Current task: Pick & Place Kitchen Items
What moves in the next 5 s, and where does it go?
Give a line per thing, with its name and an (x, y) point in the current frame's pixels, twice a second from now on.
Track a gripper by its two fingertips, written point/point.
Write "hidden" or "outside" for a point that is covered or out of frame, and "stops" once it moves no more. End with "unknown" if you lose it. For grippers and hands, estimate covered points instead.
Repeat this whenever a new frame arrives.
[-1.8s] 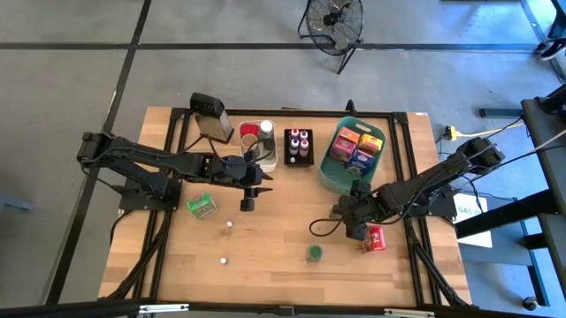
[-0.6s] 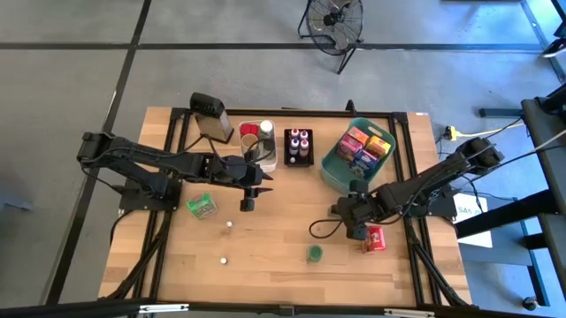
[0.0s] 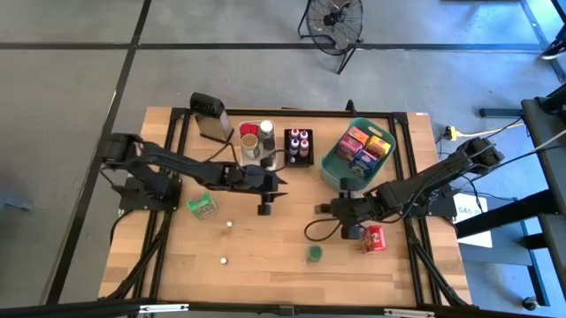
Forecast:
dark spice jar: (324, 208) (318, 206) (316, 206) (312, 201) (310, 201) (309, 197) (305, 196) (305, 196) (304, 195) (308, 192) (310, 186)
robot's left gripper: (287, 184)/(287, 193) (307, 194)/(306, 203) (308, 195)/(306, 208) (310, 193)/(308, 208) (310, 193)/(308, 207) (310, 190)/(309, 204) (310, 187)/(309, 201) (310, 190)/(310, 198) (310, 190)/(310, 198) (309, 186)/(309, 194) (308, 184)/(309, 192)
robot's right gripper: (333, 214)/(333, 205) (328, 211)/(328, 202) (327, 210)/(326, 202) (323, 206)/(323, 198) (321, 205)/(321, 197) (319, 202)/(319, 193) (317, 201)/(317, 193) (316, 202)/(316, 193) (316, 201)/(316, 191) (320, 198)/(321, 183) (327, 188)/(331, 173)

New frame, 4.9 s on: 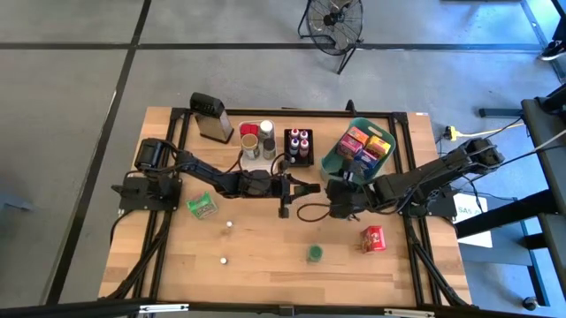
dark spice jar: (311, 188) (303, 175) (292, 165) (277, 160) (263, 155) (253, 151) (254, 151) (250, 151) (248, 151) (253, 150) (258, 151)
robot's left gripper: (309, 185)/(309, 193) (304, 178)/(305, 186) (280, 160)/(282, 168) (263, 156)/(265, 163) (254, 151)/(256, 158) (252, 151)/(253, 158) (251, 149)/(252, 156) (246, 148)/(247, 155) (245, 149)/(246, 156) (249, 149)/(250, 156) (257, 150)/(258, 157)
robot's right gripper: (325, 189)/(329, 174) (333, 188)/(339, 174) (335, 193)/(340, 179) (335, 193)/(340, 179) (335, 193)/(340, 179) (335, 193)/(340, 179) (335, 194)/(340, 180) (335, 194)/(340, 181) (332, 192)/(338, 179) stops

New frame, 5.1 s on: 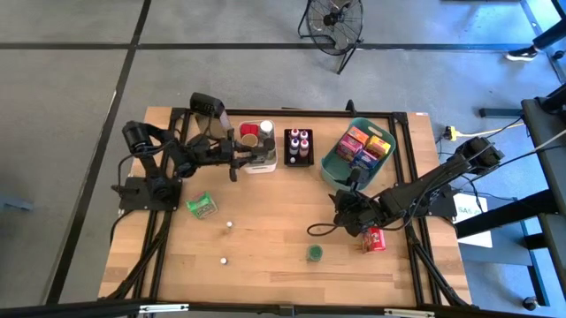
robot's left gripper: (257, 150)/(258, 157) (259, 149)/(260, 156) (261, 149)/(262, 156) (261, 149)/(262, 156) (261, 148)/(262, 157) (262, 149)/(262, 159) (262, 150)/(261, 160) (261, 155)/(259, 165) (261, 160)/(258, 170) stops
robot's right gripper: (330, 194)/(335, 180) (329, 194)/(335, 180) (329, 194)/(334, 180) (329, 194)/(334, 181) (330, 195)/(334, 181) (330, 195)/(334, 181) (329, 201)/(332, 187) (331, 222)/(330, 206) (335, 231)/(333, 216) (344, 234)/(345, 220) (352, 225)/(356, 212)

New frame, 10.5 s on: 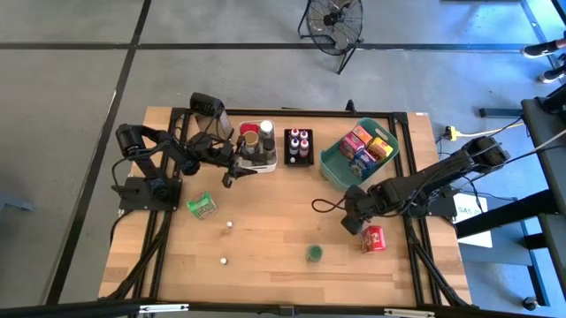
robot's right gripper: (349, 220)/(357, 210) (349, 219)/(357, 210) (349, 219)/(357, 209) (349, 221)/(357, 211) (350, 219)/(355, 213) (351, 218)/(353, 214) (347, 218)/(350, 214) (332, 208)/(333, 203) (316, 181)/(317, 177) (306, 167)/(307, 163) (304, 160)/(305, 156)

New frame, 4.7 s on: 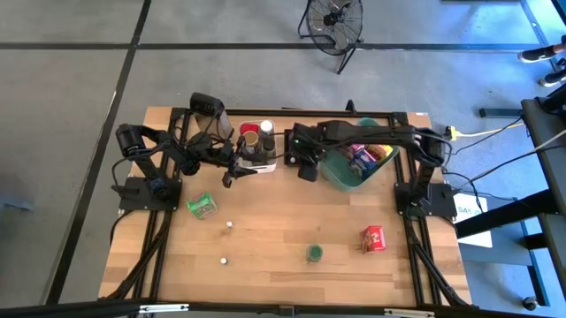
robot's right gripper: (304, 163)/(305, 159) (304, 162)/(305, 158) (303, 160)/(304, 156) (301, 159)/(303, 155) (301, 159)/(302, 154) (300, 162)/(302, 157) (299, 164)/(301, 157) (300, 163)/(303, 155) (315, 198)/(315, 187) (322, 227)/(321, 215) (332, 230)/(336, 213)

